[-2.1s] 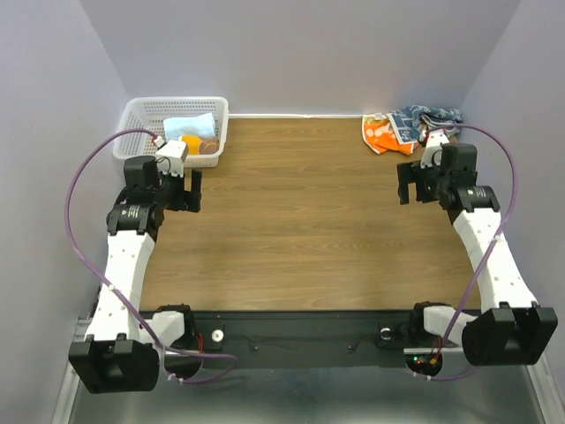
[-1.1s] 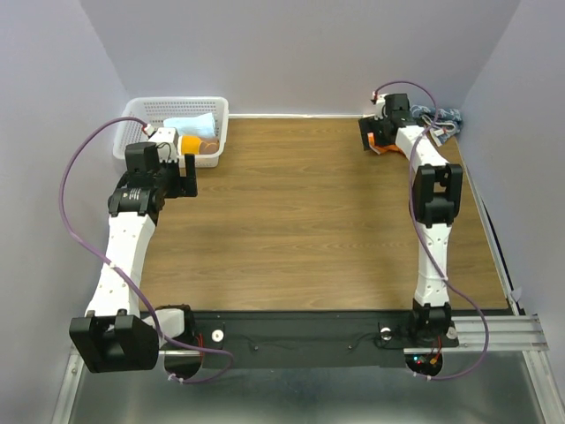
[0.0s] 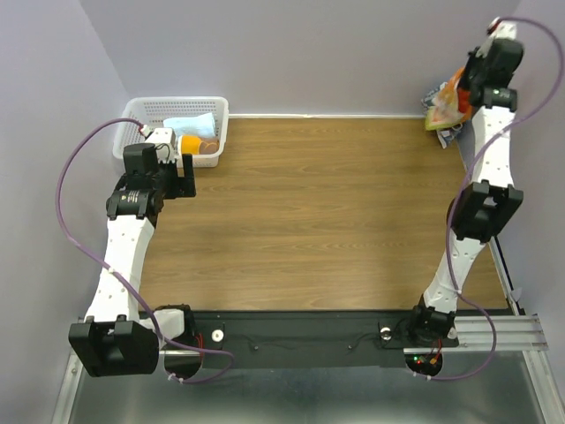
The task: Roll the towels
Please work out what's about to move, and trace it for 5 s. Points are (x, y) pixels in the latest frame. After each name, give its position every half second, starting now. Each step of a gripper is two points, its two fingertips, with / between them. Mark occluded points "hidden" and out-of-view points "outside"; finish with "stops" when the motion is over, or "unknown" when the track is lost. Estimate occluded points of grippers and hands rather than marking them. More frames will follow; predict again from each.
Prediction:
orange fox-print towel: (451, 102) (424, 78) (343, 204) (350, 177) (341, 188) (325, 222) (323, 223) (323, 223) (329, 219) (335, 215) (339, 212)
blue patterned towel: (439, 119) (432, 131) stops
robot's left gripper: (159, 183)/(191, 183) (160, 180)/(192, 179) (185, 175)/(214, 185) (211, 179)/(233, 193) (221, 171)/(241, 186) (240, 185)/(255, 200) (280, 202)/(288, 218) (290, 205)/(296, 223) (296, 208)/(300, 227) (319, 225)/(317, 243) (324, 221)/(321, 238)
robot's right gripper: (465, 73)/(465, 73) (441, 46)/(441, 46) (351, 179)/(351, 179) (356, 141)/(356, 141) (341, 168)/(341, 168) (361, 199)/(380, 197) (342, 224)/(355, 215) (348, 224)/(348, 224) (350, 184)/(350, 184) (362, 181)/(362, 181) (361, 183)/(361, 183)

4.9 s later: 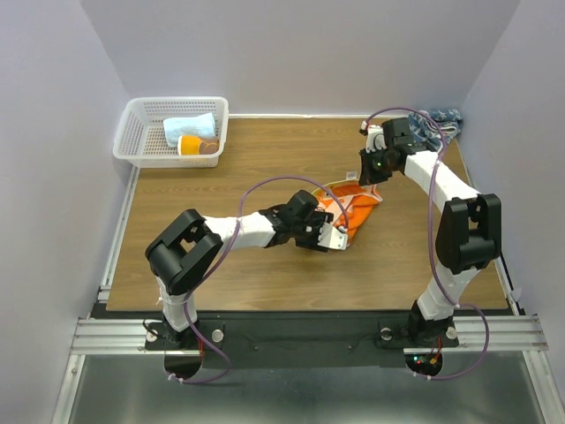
orange fox-print towel: (339, 212) (338, 213) (339, 212) (339, 212) (340, 206) (345, 153) (337, 171) (321, 235) (319, 233) (318, 228) (317, 225)
robot's left gripper: (322, 222)/(318, 239) (332, 212)/(328, 230) (328, 212)/(323, 231) (326, 217)/(322, 231) (321, 218)/(321, 218) (288, 138)/(288, 138) (270, 201)/(270, 201) (256, 240)/(247, 268) (249, 220)/(251, 225) (255, 205)/(257, 208) (244, 176)/(251, 186)
robot's right gripper: (361, 183)/(361, 183) (363, 180)/(363, 180) (364, 179)/(364, 179) (365, 181)/(365, 181) (368, 176)/(368, 176) (413, 126)/(413, 126) (414, 157)/(414, 157) (405, 231)/(425, 226) (383, 191)/(389, 190) (377, 221)/(381, 220) (383, 181)/(394, 178)

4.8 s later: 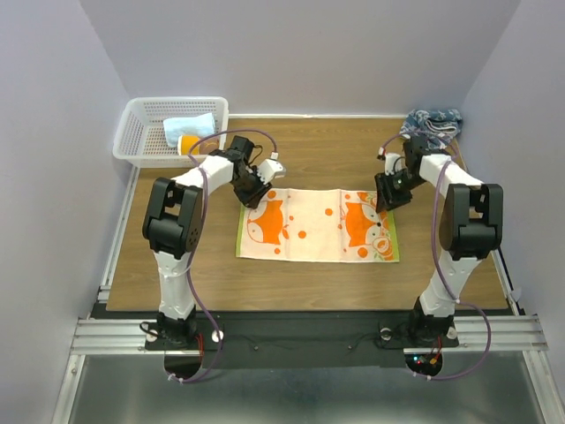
orange fox-print towel: (317, 225) (317, 225) (317, 225) (317, 225) (317, 225) (318, 219) (318, 210) (317, 223) (318, 228) stops
robot's left gripper: (253, 201)/(257, 207) (242, 166)/(250, 178) (240, 170)/(250, 182) (241, 177)/(250, 188) (244, 183)/(250, 192) (248, 188)/(248, 188) (241, 178)/(241, 178) (236, 208)/(236, 208) (243, 240)/(243, 240) (242, 232)/(242, 232) (239, 242)/(239, 242)
robot's right gripper: (377, 212)/(387, 210) (385, 178)/(395, 175) (383, 191)/(390, 189) (385, 193)/(386, 193) (385, 193)/(385, 193) (385, 192)/(385, 192) (389, 173)/(389, 173) (392, 195)/(392, 195) (390, 214)/(390, 214) (392, 212)/(392, 212) (393, 222)/(393, 222)

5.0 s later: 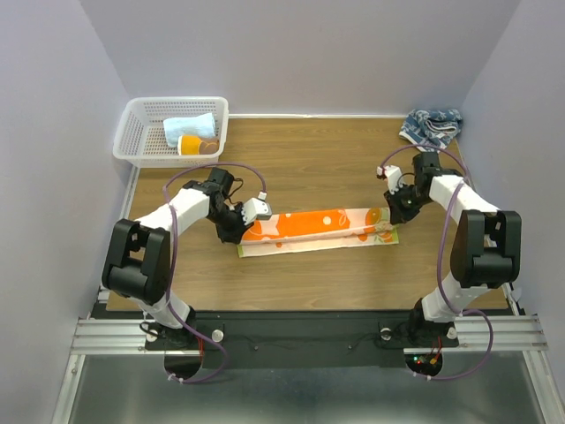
orange fox-print towel: (318, 231) (318, 231) (319, 232) (319, 233) (317, 234) (317, 230) (313, 221) (307, 217) (303, 220) stops
robot's left gripper: (239, 242)/(239, 242) (240, 243)/(240, 243) (242, 242)/(242, 242) (241, 251)/(243, 262) (248, 234)/(251, 240) (248, 231)/(248, 231) (268, 162)/(271, 166) (273, 166)/(278, 170) (283, 176)/(287, 178) (284, 164)/(293, 170) (262, 122)/(276, 136)
robot's right gripper: (393, 222)/(393, 222) (392, 224)/(392, 224) (395, 219)/(395, 219) (388, 235)/(402, 222) (385, 200)/(393, 194) (384, 224)/(387, 222) (362, 255)/(367, 248) (346, 244)/(351, 241) (333, 259)/(335, 258) (310, 257)/(314, 258) (319, 277)/(321, 277)

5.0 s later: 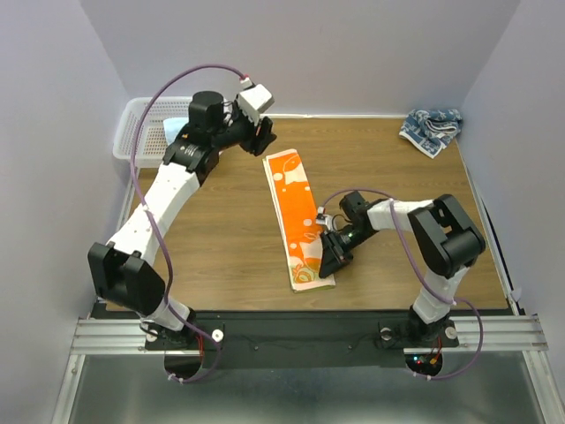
robot's left gripper: (262, 122)/(276, 136) (284, 228)/(286, 245) (298, 281)/(297, 293) (308, 277)/(307, 288) (308, 273)/(308, 274) (314, 295)/(314, 296) (308, 248)/(308, 249) (302, 229)/(302, 229) (301, 225)/(301, 225) (298, 222)/(299, 226) (293, 192)/(296, 202)
robot's right gripper: (319, 277)/(321, 277) (310, 266)/(315, 267) (338, 212)/(350, 214) (343, 206)/(360, 207) (345, 203)/(363, 203) (346, 203)/(364, 202) (345, 204)/(362, 203) (344, 205)/(361, 205) (343, 207)/(360, 207) (343, 208)/(359, 208) (337, 213)/(349, 214)

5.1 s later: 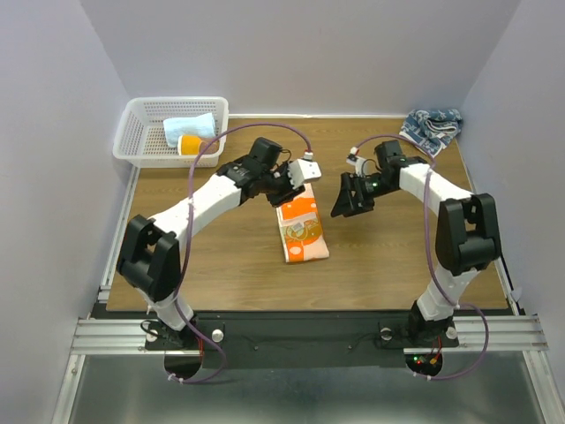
robot's left gripper: (289, 190)/(292, 201) (276, 212)/(281, 223) (275, 213)/(281, 223) (275, 212)/(281, 223) (276, 215)/(281, 226) (297, 252)/(297, 267) (305, 250)/(304, 264) (298, 254)/(296, 267) (300, 255)/(297, 270) (306, 255)/(305, 260) (303, 263)/(303, 264)
robot's right gripper: (330, 215)/(342, 215) (315, 222)/(324, 223) (309, 220)/(316, 220) (313, 221)/(313, 221) (314, 218)/(314, 218) (317, 221)/(318, 221) (311, 218)/(325, 218) (309, 234)/(312, 235) (307, 253)/(308, 254) (304, 238)/(311, 244) (350, 184)/(361, 188)

